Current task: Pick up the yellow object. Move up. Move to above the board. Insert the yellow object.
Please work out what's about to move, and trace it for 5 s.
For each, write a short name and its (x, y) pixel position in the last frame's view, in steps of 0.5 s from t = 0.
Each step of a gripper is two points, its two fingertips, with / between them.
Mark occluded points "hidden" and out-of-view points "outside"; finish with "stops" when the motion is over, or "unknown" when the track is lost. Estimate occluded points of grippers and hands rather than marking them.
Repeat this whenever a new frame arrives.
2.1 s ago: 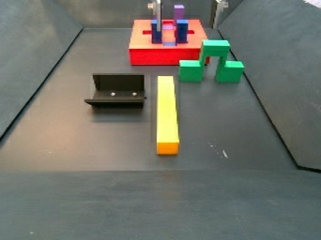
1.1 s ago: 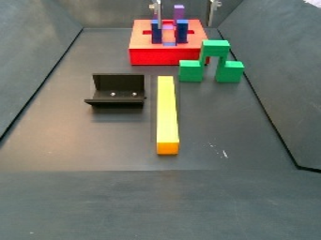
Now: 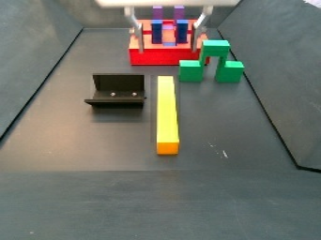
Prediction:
yellow bar: (167, 113) (167, 113) (167, 113) (167, 113) (167, 113) (167, 113) (167, 113) (168, 113) (176, 114) (177, 111) (177, 111)
gripper: (142, 49)/(189, 49) (136, 79)/(181, 77) (148, 88)/(193, 88) (140, 96)/(182, 97) (146, 100)/(187, 102) (149, 108)/(188, 109) (153, 109)/(191, 110) (155, 113)/(192, 114) (165, 113)/(182, 113) (166, 111)/(183, 111) (167, 110)/(183, 111)

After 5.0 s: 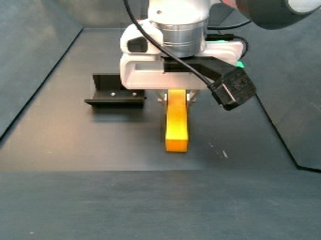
yellow bar: (177, 111) (179, 105) (183, 72) (196, 9) hidden hidden hidden hidden hidden hidden (173, 1)
gripper: (167, 110)/(183, 111) (168, 107)/(185, 107) (169, 72)/(189, 72) outside outside outside outside outside outside outside outside

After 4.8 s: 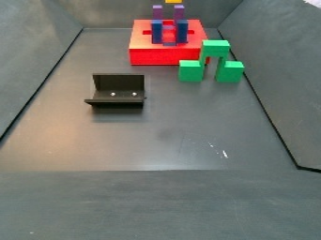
yellow bar: (174, 0) (173, 3) (172, 3) (167, 2) (165, 4) (167, 7) (170, 9) (170, 9) (170, 10) (170, 13) (170, 19)
gripper: outside outside outside outside outside (160, 1)/(173, 1) (163, 6)/(175, 6) (162, 9)/(175, 9) (161, 9)/(173, 9) (163, 13)/(175, 12) (162, 21)/(174, 20)

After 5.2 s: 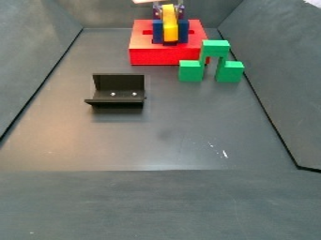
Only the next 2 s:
yellow bar: (170, 23) (170, 27) (169, 28) stops
gripper: (162, 24)/(174, 23) (163, 28)/(174, 26) (162, 29)/(174, 28) (161, 30)/(173, 29) (161, 31)/(172, 30)

